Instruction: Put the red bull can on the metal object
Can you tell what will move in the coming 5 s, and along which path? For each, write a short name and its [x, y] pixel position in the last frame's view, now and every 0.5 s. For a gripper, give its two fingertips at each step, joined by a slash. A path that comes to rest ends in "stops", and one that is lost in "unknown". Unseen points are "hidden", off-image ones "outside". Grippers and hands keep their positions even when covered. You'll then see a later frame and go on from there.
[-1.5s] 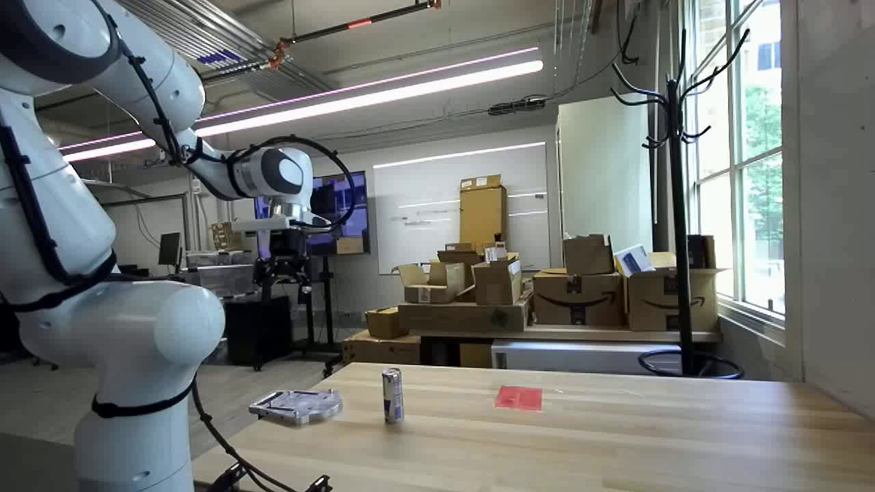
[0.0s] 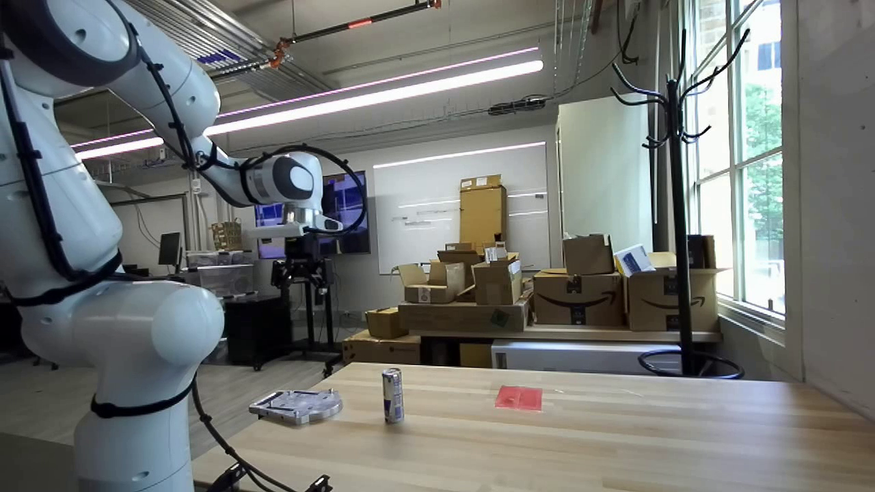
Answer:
gripper: [319, 305]/[286, 305] [357, 320]/[327, 319] [386, 341]/[359, 340] [399, 359]/[371, 358] [408, 369]/[382, 368] [412, 374]/[385, 373] [410, 375]/[383, 374] [406, 381]/[379, 379] [404, 385]/[377, 383] [397, 391]/[380, 390] [397, 391]/[381, 390]

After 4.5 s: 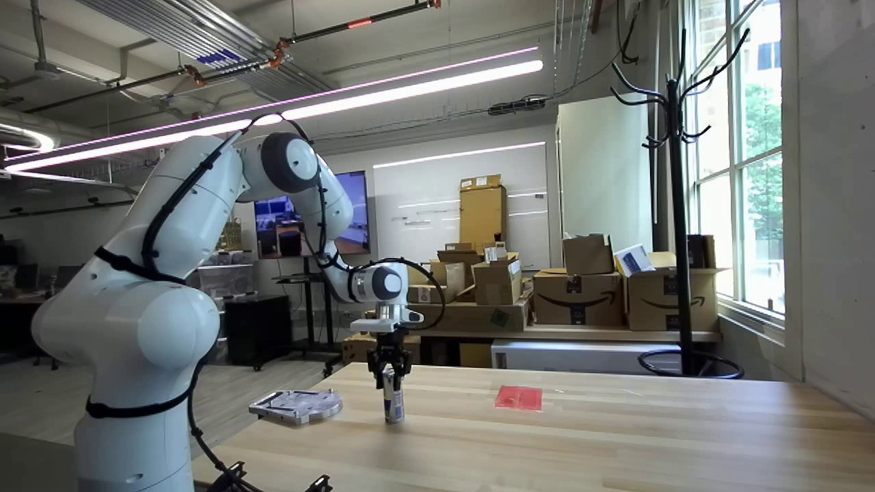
red bull can: [392, 395] [392, 394] [390, 372] [353, 367] [317, 363] [294, 375] [293, 383] stops
gripper: [397, 391]/[380, 389] [397, 391]/[381, 390] [395, 371]/[379, 370] [363, 350]/[346, 351] [324, 355]/[306, 357] [300, 367]/[281, 371] [298, 375]/[280, 380] [301, 374]/[283, 378] [309, 368]/[279, 375] [315, 348]/[285, 355] [336, 331]/[307, 335]

